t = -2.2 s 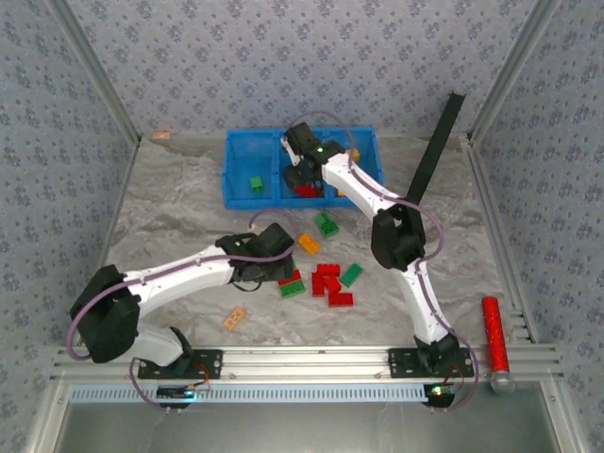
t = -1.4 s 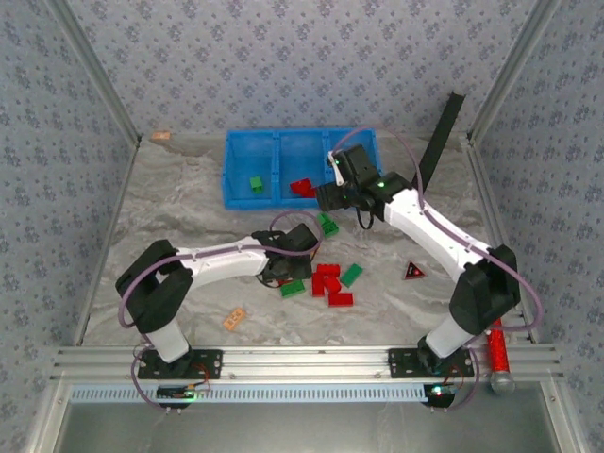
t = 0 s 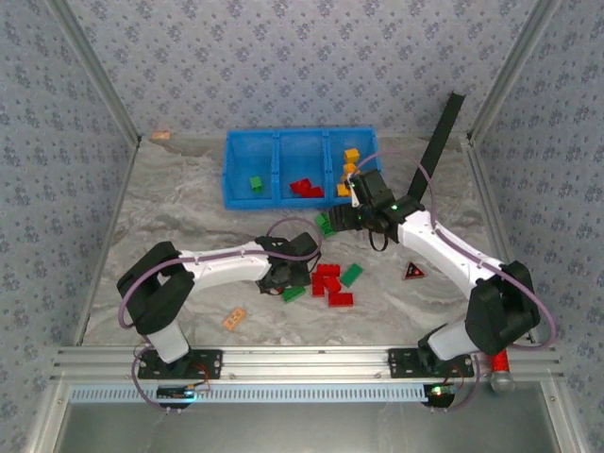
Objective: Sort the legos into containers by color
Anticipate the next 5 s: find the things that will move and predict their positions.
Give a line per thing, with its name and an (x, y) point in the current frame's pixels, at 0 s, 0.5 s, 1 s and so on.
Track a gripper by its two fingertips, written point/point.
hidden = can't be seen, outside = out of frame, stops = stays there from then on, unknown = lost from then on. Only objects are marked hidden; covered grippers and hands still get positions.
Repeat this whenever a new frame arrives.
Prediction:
long red lego brick: (282, 285) hidden hidden (286, 280) hidden hidden hidden hidden hidden hidden (297, 163)
robot's left gripper: (272, 284)/(299, 279) (276, 287)/(294, 283) (276, 286)/(295, 283) (277, 277)/(300, 278) (284, 280)/(295, 280) (291, 233)/(301, 233) (294, 179)/(303, 179) (299, 178)/(310, 178) (296, 179)/(313, 179) (294, 178)/(312, 178) (294, 163)/(314, 164)
robot's right gripper: (337, 217)/(363, 213) (339, 216)/(364, 213) (339, 217)/(365, 213) (339, 217)/(365, 213) (344, 223)/(369, 220) (355, 266)/(383, 266) (338, 290)/(368, 290) (333, 298)/(364, 297) (329, 299)/(356, 298) (337, 299)/(350, 298) (344, 283)/(353, 283)

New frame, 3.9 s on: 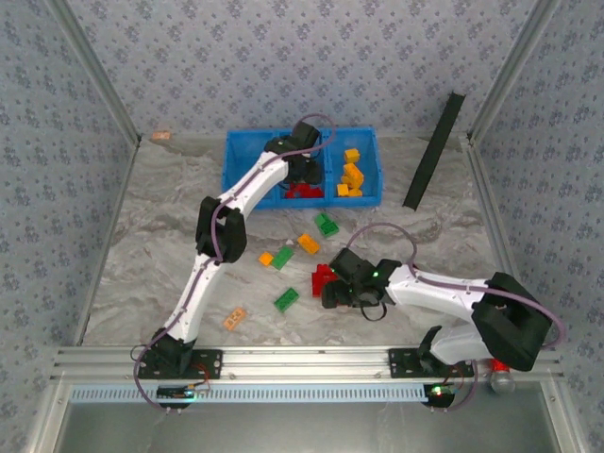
long red lego brick: (341, 299) hidden hidden hidden hidden hidden hidden (298, 182) stops
robot's left gripper: (296, 179)/(313, 179) (294, 179)/(312, 179) (295, 168)/(314, 169) (256, 166)/(282, 172) (210, 259)/(238, 265) (240, 283)/(267, 293) (268, 292)/(294, 305) (278, 301)/(294, 309) (276, 280)/(285, 283) (243, 180)/(252, 180) (246, 175)/(255, 175)
robot's right gripper: (329, 299)/(358, 297) (336, 298)/(352, 298) (342, 292)/(351, 291) (341, 206)/(350, 204) (299, 169)/(307, 167) (294, 179)/(302, 175) (296, 183)/(308, 176) (295, 166)/(310, 158) (327, 181)/(349, 173) (361, 254)/(388, 257) (360, 256)/(386, 267)

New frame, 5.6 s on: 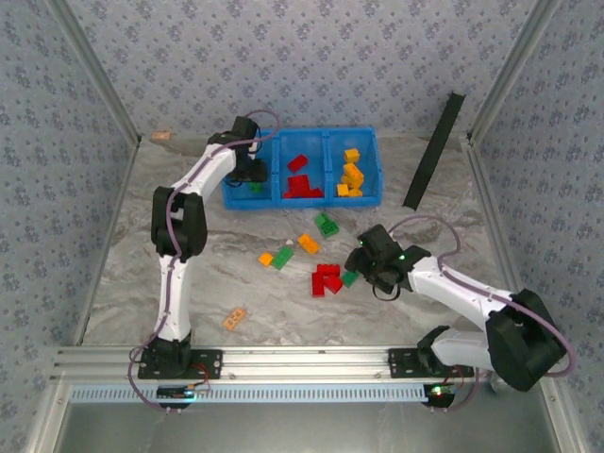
long green lego brick: (282, 258) (282, 258) (282, 258) (282, 258) (282, 258) (282, 258) (282, 258) (282, 258) (282, 258) (282, 258) (276, 236)
long green lego brick: (351, 275) (353, 276) (357, 277) (358, 277) hidden hidden (259, 192) stops
long red lego brick: (328, 270) (328, 270) (328, 270) (325, 269) (316, 267) stops
robot's left gripper: (244, 179)/(260, 179) (244, 171)/(262, 170) (234, 151)/(255, 151) (210, 199)/(234, 201) (205, 246)/(228, 248) (211, 252)/(234, 253) (215, 252)/(238, 251) (251, 253)/(273, 258) (274, 247)/(293, 256) (278, 255)/(292, 262) (278, 254)/(287, 257)
robot's right gripper: (353, 265)/(376, 279) (345, 268)/(367, 281) (355, 277)/(368, 282) (333, 251)/(343, 249) (263, 165)/(271, 159) (249, 179)/(256, 171) (248, 178)/(259, 164) (271, 155)/(290, 138) (352, 198)/(378, 191) (363, 231)/(391, 228) (349, 230)/(375, 226)

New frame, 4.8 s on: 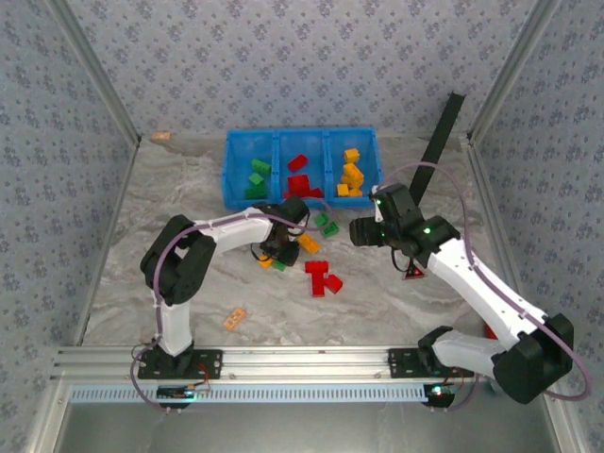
long green lego brick: (282, 260) (266, 202) hidden hidden (266, 189) (266, 190) (266, 190) (266, 190) (266, 190) (266, 190) hidden
robot's left gripper: (280, 257)/(289, 261) (261, 197)/(270, 198) (249, 176)/(258, 176) (251, 179)/(262, 178) (248, 178)/(265, 176) (237, 171)/(259, 170) (235, 241)/(256, 244) (253, 254)/(273, 259) (254, 258)/(274, 263) (257, 258)/(275, 263) (261, 258)/(271, 261)
robot's right gripper: (357, 229)/(384, 226) (325, 236)/(348, 226) (295, 239)/(315, 226) (293, 243)/(312, 229) (297, 247)/(313, 236) (305, 245)/(312, 240) (321, 218)/(330, 214) (344, 175)/(354, 173) (347, 178)/(356, 176) (344, 179)/(359, 175) (349, 172)/(367, 168)

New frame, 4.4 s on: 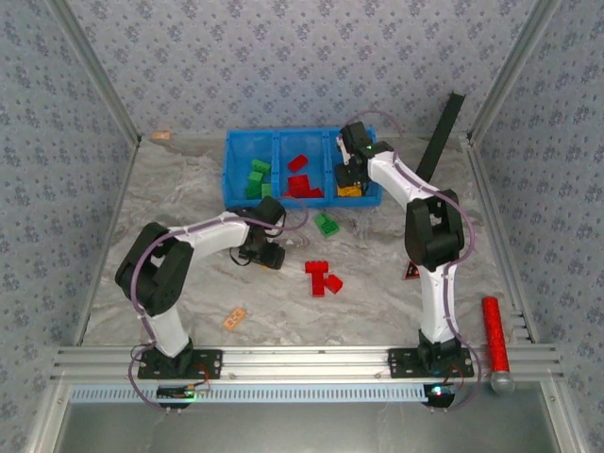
small orange lego brick: (265, 260) hidden hidden hidden hidden hidden (346, 187) (346, 187) hidden hidden hidden
robot's left gripper: (256, 258)/(275, 264) (260, 258)/(271, 262) (278, 243)/(287, 246) (338, 184)/(346, 187) (350, 181)/(358, 184) (350, 180)/(364, 186) (329, 152)/(350, 163) (246, 206)/(271, 217) (227, 224)/(253, 233) stops
robot's right gripper: (344, 180)/(358, 176) (346, 175)/(363, 171) (367, 204)/(389, 203) (364, 269)/(386, 271) (364, 277)/(385, 280) (364, 280)/(385, 284) (344, 255)/(365, 259) (331, 226)/(351, 228) (327, 221)/(347, 220) (325, 223)/(343, 221) (328, 238)/(342, 236)

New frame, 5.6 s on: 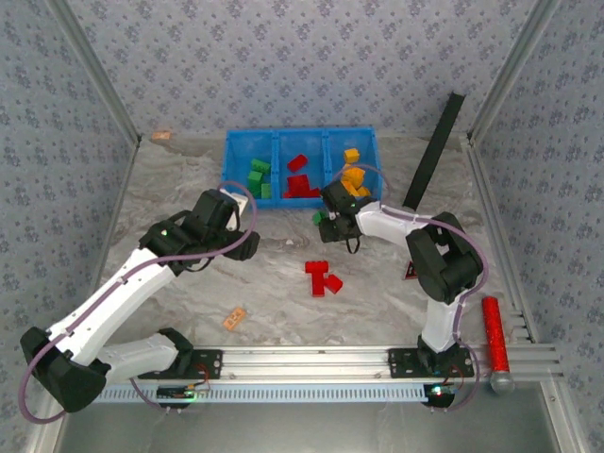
small green lego brick: hidden (332, 232) (332, 231) hidden hidden hidden (243, 183) stops
robot's left gripper: (225, 231)/(251, 239) (223, 229)/(250, 237) (221, 229)/(248, 237) (199, 227)/(230, 234) (198, 237)/(228, 243) (201, 239)/(231, 245) (216, 232)/(247, 233) (286, 227)/(313, 229) (312, 222)/(337, 222) (308, 217)/(332, 218) (309, 220)/(326, 221)
robot's right gripper: (328, 234)/(342, 231) (328, 230)/(342, 227) (333, 231)/(341, 229) (294, 183)/(303, 180) (250, 171)/(257, 165) (249, 176)/(258, 166) (257, 159)/(270, 146) (358, 226)/(387, 221) (365, 285)/(392, 288) (356, 290)/(381, 293) (351, 290)/(376, 293)

